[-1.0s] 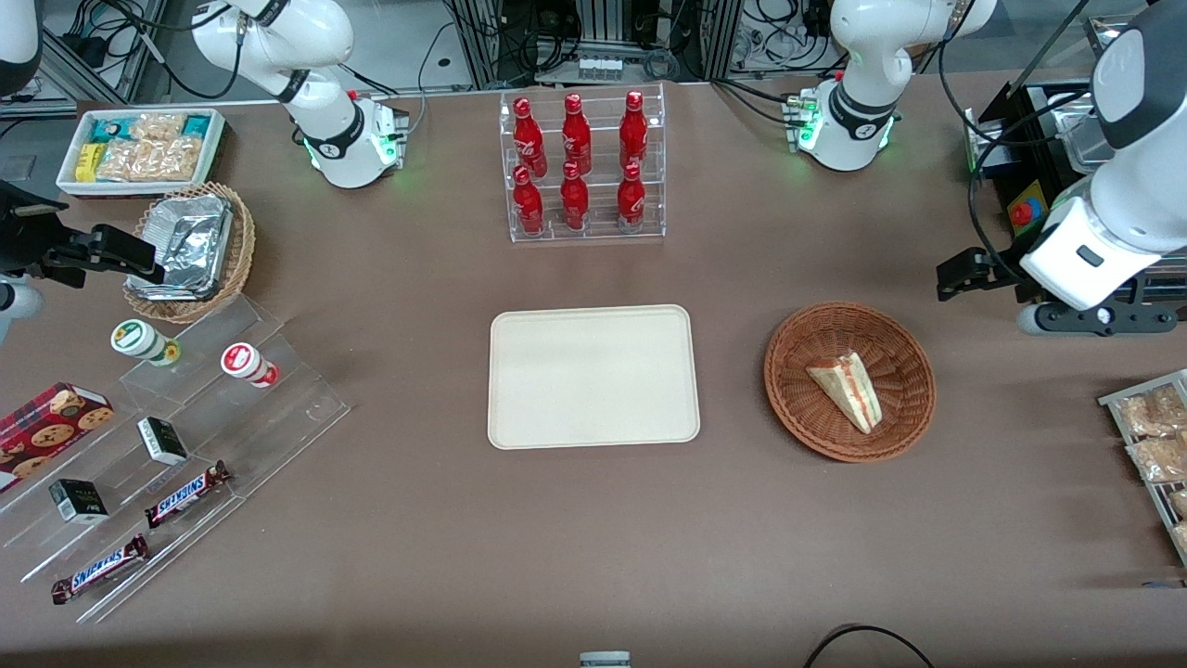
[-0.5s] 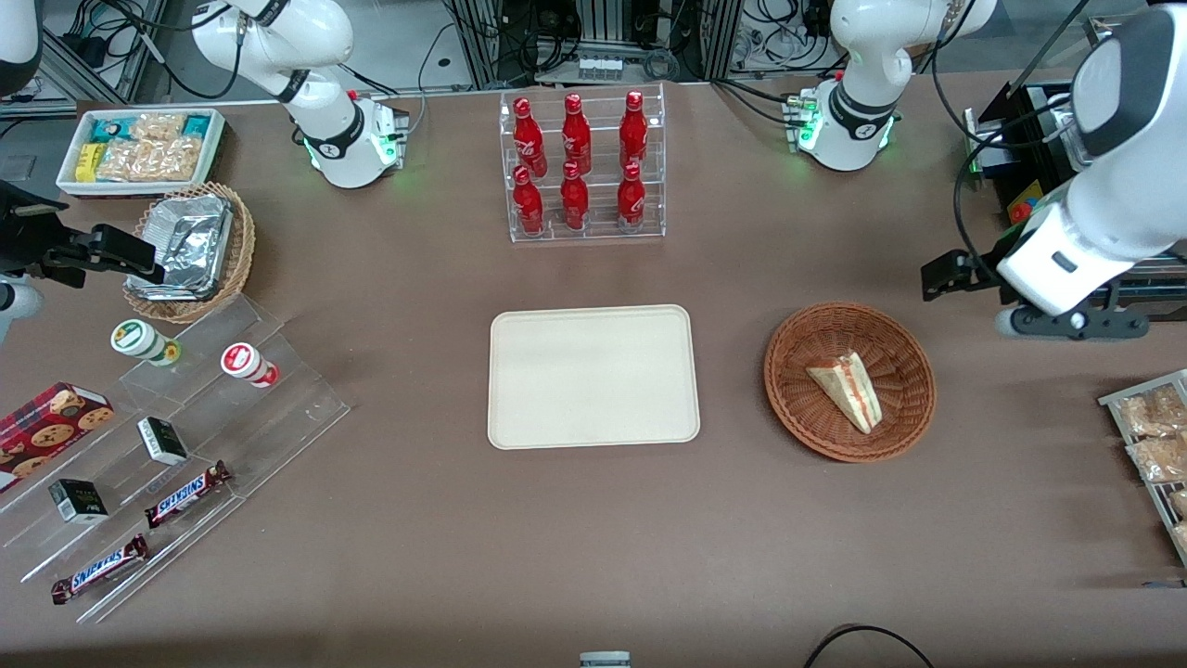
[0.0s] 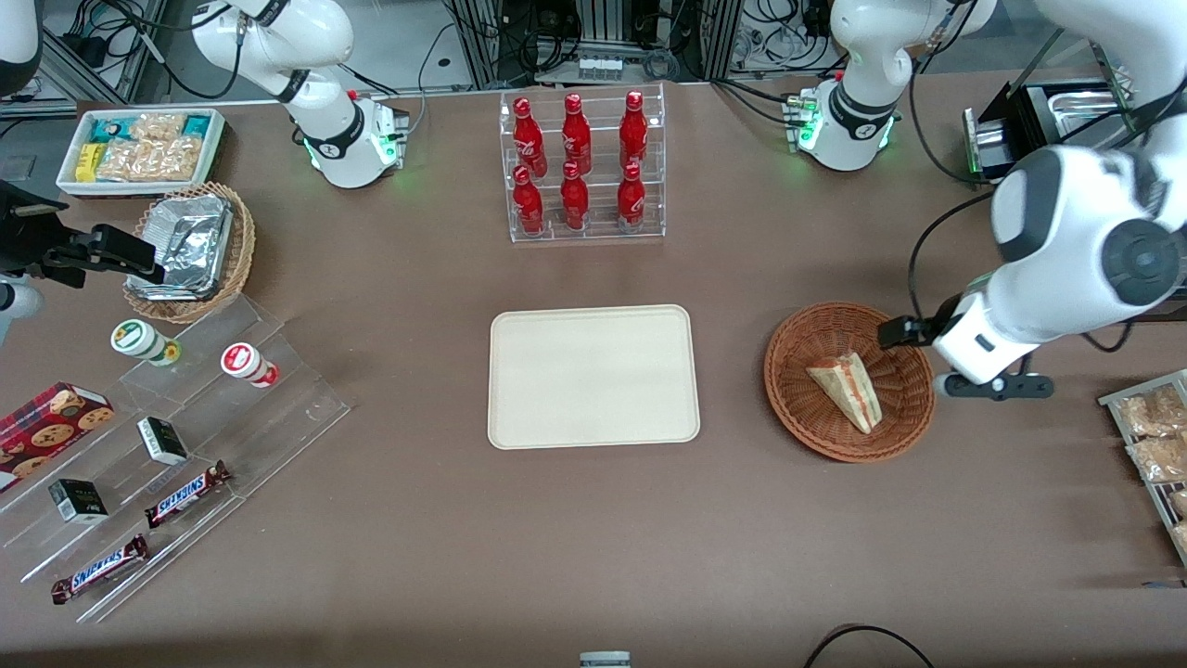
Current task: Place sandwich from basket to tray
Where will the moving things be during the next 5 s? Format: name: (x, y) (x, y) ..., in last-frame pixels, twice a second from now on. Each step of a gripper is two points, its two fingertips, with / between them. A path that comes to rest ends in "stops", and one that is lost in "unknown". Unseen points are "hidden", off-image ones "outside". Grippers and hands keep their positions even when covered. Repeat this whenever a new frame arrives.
triangular sandwich: (848, 390) (848, 390) (848, 390) (848, 390) (848, 390) (837, 392) (778, 389) (700, 383) (622, 377) (597, 375) (597, 375)
gripper: (886, 342)/(946, 343) (838, 364)/(890, 352) (844, 380)/(876, 344) (833, 390)/(860, 353) (824, 385)/(845, 361) (829, 378)/(841, 368) (771, 381)/(780, 376) (636, 371)/(645, 369) (596, 357)/(606, 355) stops

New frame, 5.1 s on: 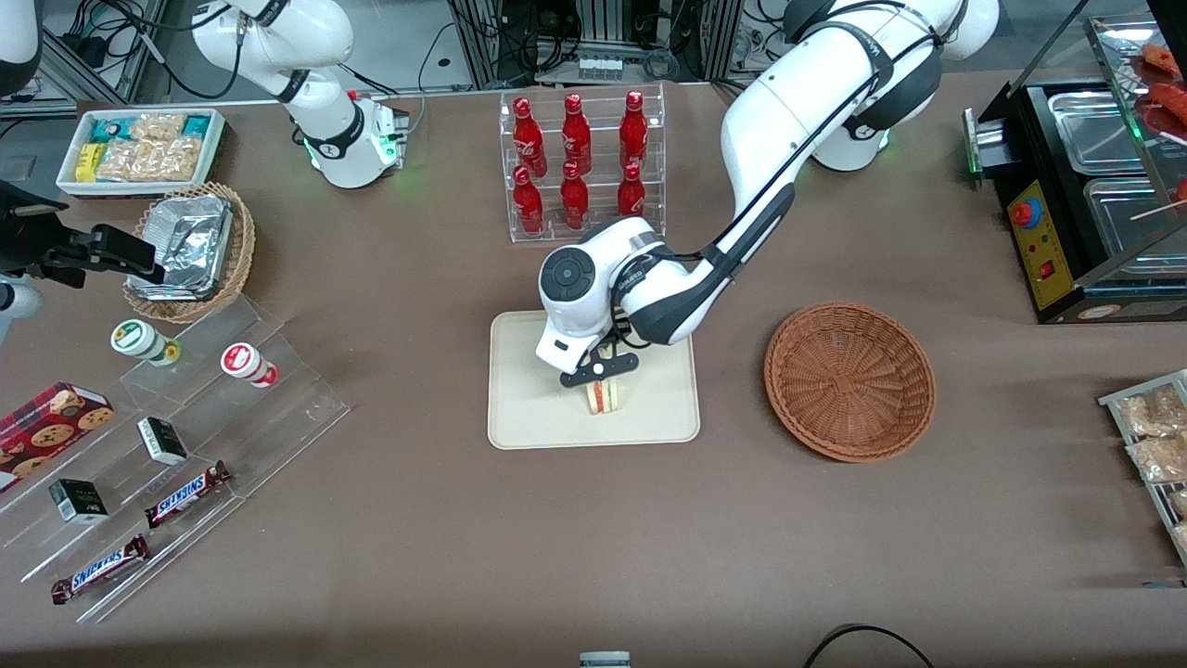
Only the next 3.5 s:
gripper: (590, 352)/(602, 348) (569, 368)/(612, 355) (617, 403)/(672, 385) (729, 423)/(787, 407) (779, 407)/(841, 395) (844, 367)/(910, 367) (950, 301)/(1022, 305) (974, 254)/(1051, 260)

